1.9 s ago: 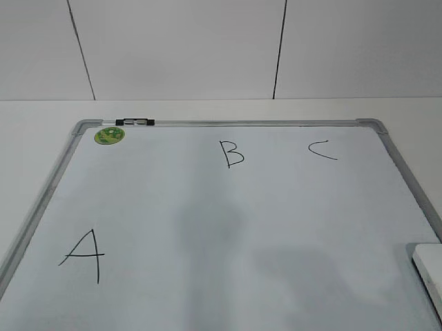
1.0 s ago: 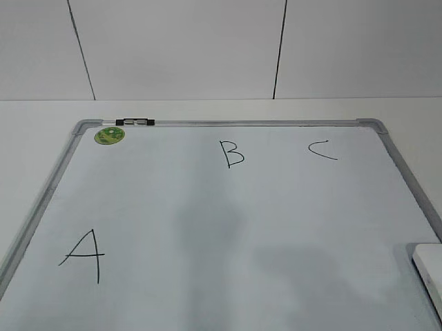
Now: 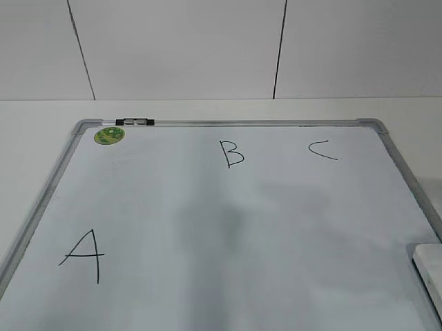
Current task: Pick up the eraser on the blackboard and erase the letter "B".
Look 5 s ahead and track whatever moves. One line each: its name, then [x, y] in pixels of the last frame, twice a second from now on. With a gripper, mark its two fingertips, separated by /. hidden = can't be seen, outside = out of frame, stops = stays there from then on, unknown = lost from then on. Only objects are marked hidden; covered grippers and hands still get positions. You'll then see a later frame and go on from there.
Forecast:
robot's left gripper: outside outside outside [18, 157]/[35, 157] [42, 176]/[58, 176] [52, 186]/[67, 186] [56, 189]/[65, 189] [62, 190]/[63, 190] stops

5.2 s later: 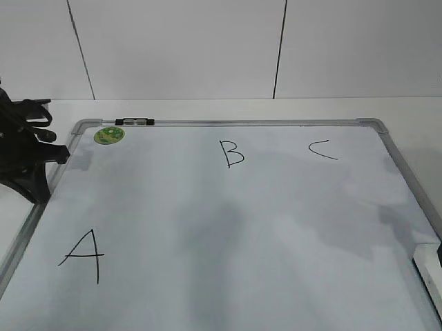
white board eraser: [436, 281] [436, 281] [436, 281] [436, 281] [436, 281] [437, 276] [407, 222] [377, 169] [331, 148] [276, 147] [243, 152]
robot's right gripper: outside outside [437, 278]/outside [431, 293]/outside [432, 300]/outside [436, 297]/outside [431, 242]/outside [385, 165]/[424, 168] [269, 130]/[299, 125] [242, 144]/[268, 139] [230, 152]/[255, 145]

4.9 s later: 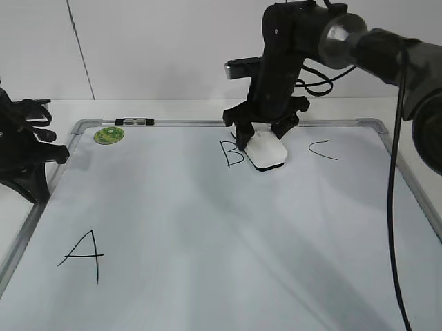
white board eraser: [260, 146] [209, 161] [233, 148] [261, 142] [197, 168] [244, 146] [259, 112] [366, 124] [410, 186] [420, 185] [415, 190]
robot's left gripper: [62, 191]/[63, 191] [62, 191]/[63, 191] [62, 191]/[63, 191] [63, 191]/[64, 190] [63, 191]/[64, 191] [63, 191]/[64, 191] [63, 191]/[64, 191] [66, 190]/[67, 190] [69, 190]/[70, 190] stops
robot's right gripper: [238, 148]/[264, 143] [176, 175]/[202, 162] [216, 153]/[242, 147] [243, 144]/[268, 140] [172, 175]/[199, 164] [229, 146]/[255, 141] [236, 110]/[265, 106] [331, 115]/[366, 114] [390, 184]/[427, 184] [396, 177]/[433, 177] [388, 191]/[422, 190]

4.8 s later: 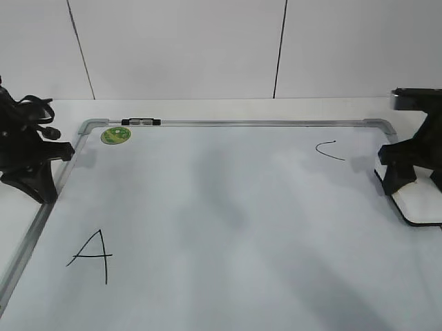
robot's left gripper: [70, 190]/[72, 190] [71, 190]/[72, 190] [71, 190]/[73, 190] [72, 190]/[73, 190] [72, 190]/[73, 190] [72, 190]/[73, 190] [63, 183]/[80, 182] [38, 151]/[57, 151] outside/[0, 122] outside outside
robot's right gripper: [390, 189]/[425, 189] [389, 192]/[424, 191] [390, 192]/[425, 191] [388, 193]/[428, 192] [394, 197]/[436, 196] [403, 153]/outside [401, 154]/outside [415, 123]/outside outside outside outside

